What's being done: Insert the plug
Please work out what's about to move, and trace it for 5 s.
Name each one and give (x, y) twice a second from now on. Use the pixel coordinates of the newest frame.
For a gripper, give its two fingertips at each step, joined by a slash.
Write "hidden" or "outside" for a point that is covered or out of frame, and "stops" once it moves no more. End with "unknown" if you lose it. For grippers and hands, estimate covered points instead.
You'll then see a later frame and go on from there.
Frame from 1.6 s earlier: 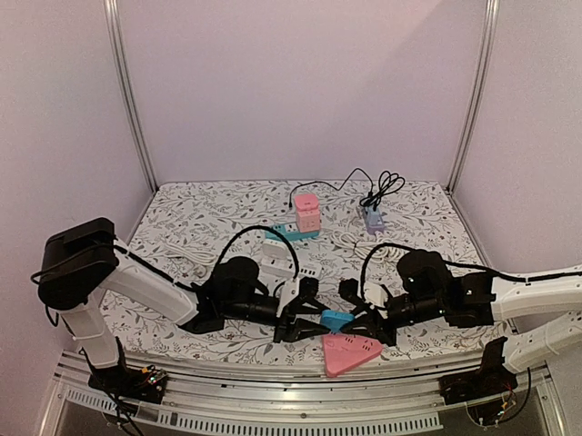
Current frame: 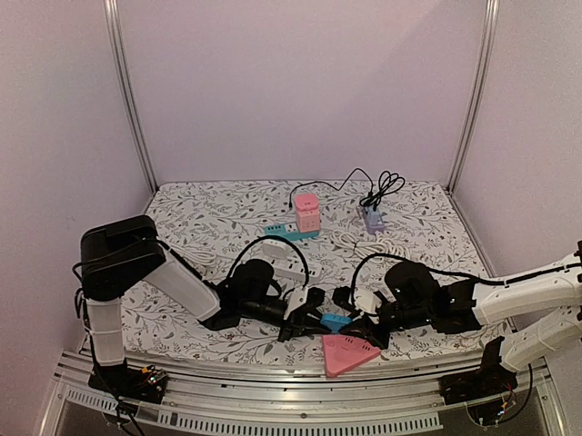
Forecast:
robot's left gripper: (330, 322)/(329, 328) (327, 321)/(326, 327) (329, 321)/(328, 326) (329, 321)/(328, 327) (329, 324)/(328, 330) (328, 329)/(328, 335) (325, 332)/(325, 338) (314, 328)/(317, 361) (271, 255)/(295, 292) (112, 253)/(145, 236) (102, 255)/(139, 242)
robot's right gripper: (341, 329)/(342, 324) (337, 329)/(339, 324) (338, 329)/(340, 324) (338, 329)/(339, 324) (338, 331)/(340, 326) (339, 336)/(340, 330) (335, 337)/(337, 331) (335, 348)/(340, 327) (351, 262)/(376, 232) (455, 240)/(488, 247) (458, 252)/(490, 260)

